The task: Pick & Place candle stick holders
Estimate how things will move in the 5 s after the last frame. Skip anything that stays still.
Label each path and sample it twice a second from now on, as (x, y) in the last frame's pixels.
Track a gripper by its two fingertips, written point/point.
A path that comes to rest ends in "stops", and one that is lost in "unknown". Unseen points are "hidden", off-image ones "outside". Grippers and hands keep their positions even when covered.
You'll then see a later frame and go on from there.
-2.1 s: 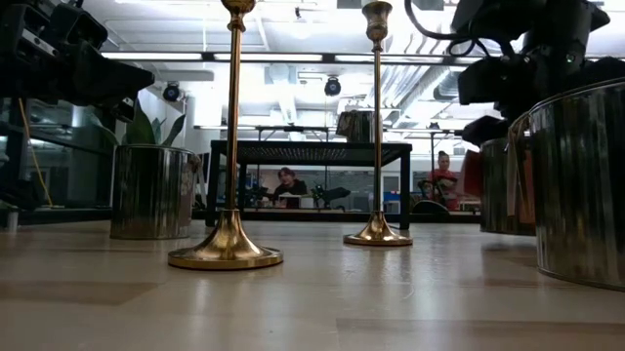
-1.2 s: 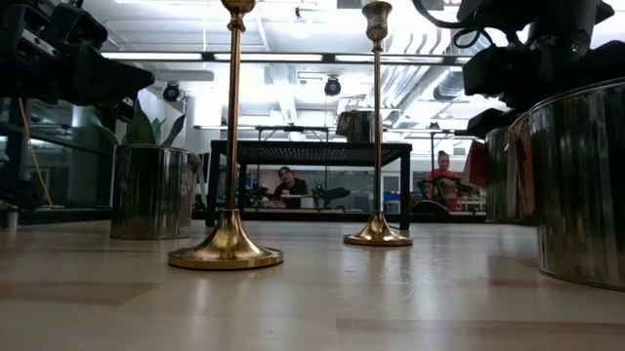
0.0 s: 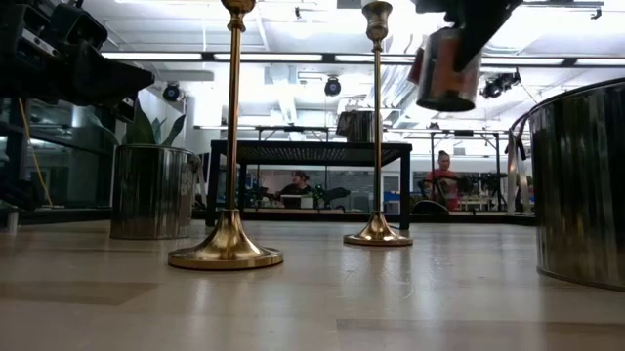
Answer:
metal can with red label: (450, 70) (422, 85) (394, 100) (372, 113) (374, 117) stops
robot's right gripper: (455, 71)/(440, 87) (408, 82)/(413, 95) (362, 99)/(381, 111) (362, 113)/(383, 121) (364, 120)/(385, 127) (362, 125)/(384, 133) (357, 117)/(382, 127) (359, 105)/(383, 114) (351, 88)/(375, 99) (365, 42)/(386, 60) (433, 46)/(438, 66)

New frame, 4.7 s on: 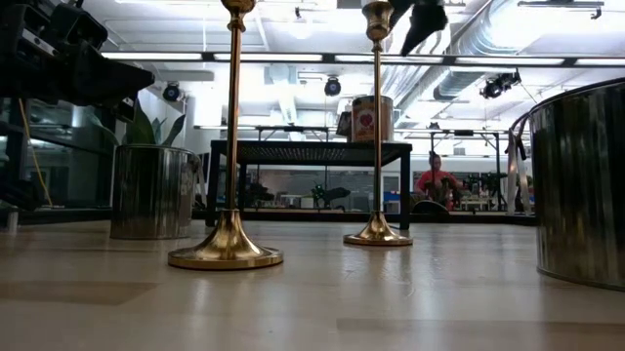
robot's right gripper: (387, 38)/(404, 55) (473, 48)/(466, 72) outside/(592, 81) outside outside outside outside outside outside outside outside

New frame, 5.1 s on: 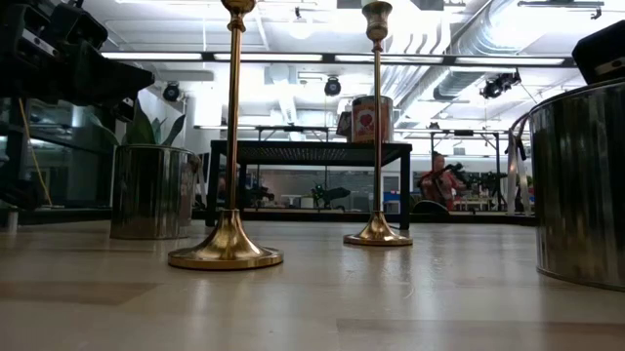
short brass candlestick holder: hidden hidden hidden hidden (550, 19) (509, 17) (480, 17) (452, 17) (436, 15) (426, 14) (431, 14)
robot's left gripper: (150, 81)/(150, 81) (150, 81)/(150, 81) (150, 81)/(150, 81) (150, 81)/(150, 81) (150, 81)/(150, 81) (154, 74)/(154, 74) (159, 12)/(159, 12) (155, 2)/(155, 2) (159, 9)/(159, 9) outside outside

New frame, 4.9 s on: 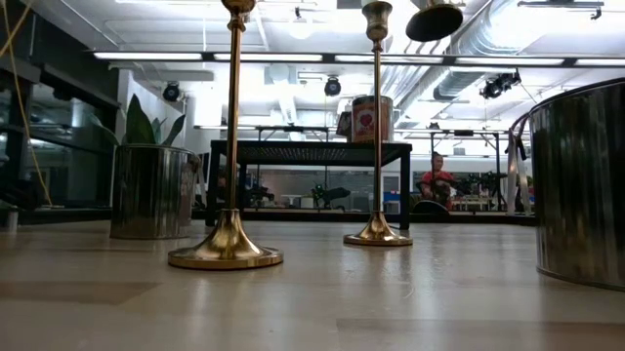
short brass candlestick holder: (433, 15) (426, 13) (421, 12) (423, 11) (425, 10) (428, 10) (424, 12) (397, 18) (353, 26) (315, 41) (286, 70)
robot's left gripper: outside outside outside outside outside outside outside outside (341, 4)/(341, 4) (315, 40)/(315, 40) (285, 68)/(285, 68)

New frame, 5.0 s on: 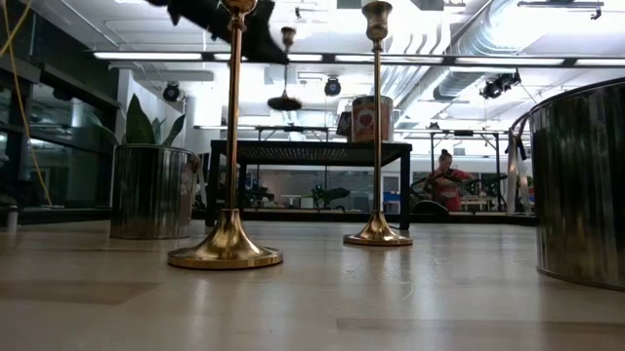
short brass candlestick holder: (286, 70) (268, 105) (262, 110) (256, 114) (258, 115) stops
robot's left gripper: (285, 68)/(285, 68) (267, 102)/(267, 102) (259, 108)/(259, 108) (256, 110)/(256, 110) (257, 111)/(257, 111) (257, 117)/(257, 117) (259, 118)/(261, 118) (255, 122)/(263, 120) (240, 115)/(249, 111) (195, 74)/(202, 66) (150, 46)/(151, 26)

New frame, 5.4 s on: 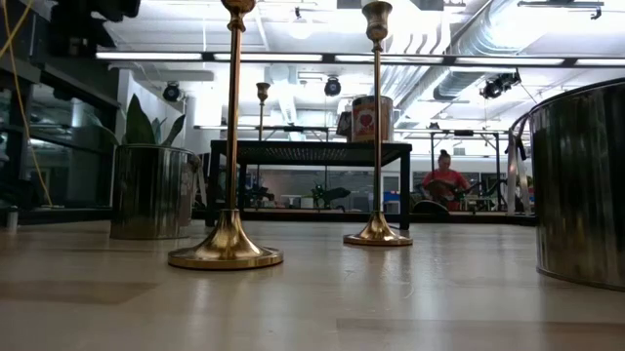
robot's left gripper: (112, 41)/(116, 17) outside outside outside outside outside stops
robot's right gripper: outside outside outside outside outside (453, 22)/(440, 41) (421, 77)/(413, 89) (396, 91)/(388, 102) (358, 77)/(351, 90) (356, 65)/(352, 75) (356, 67)/(356, 68)

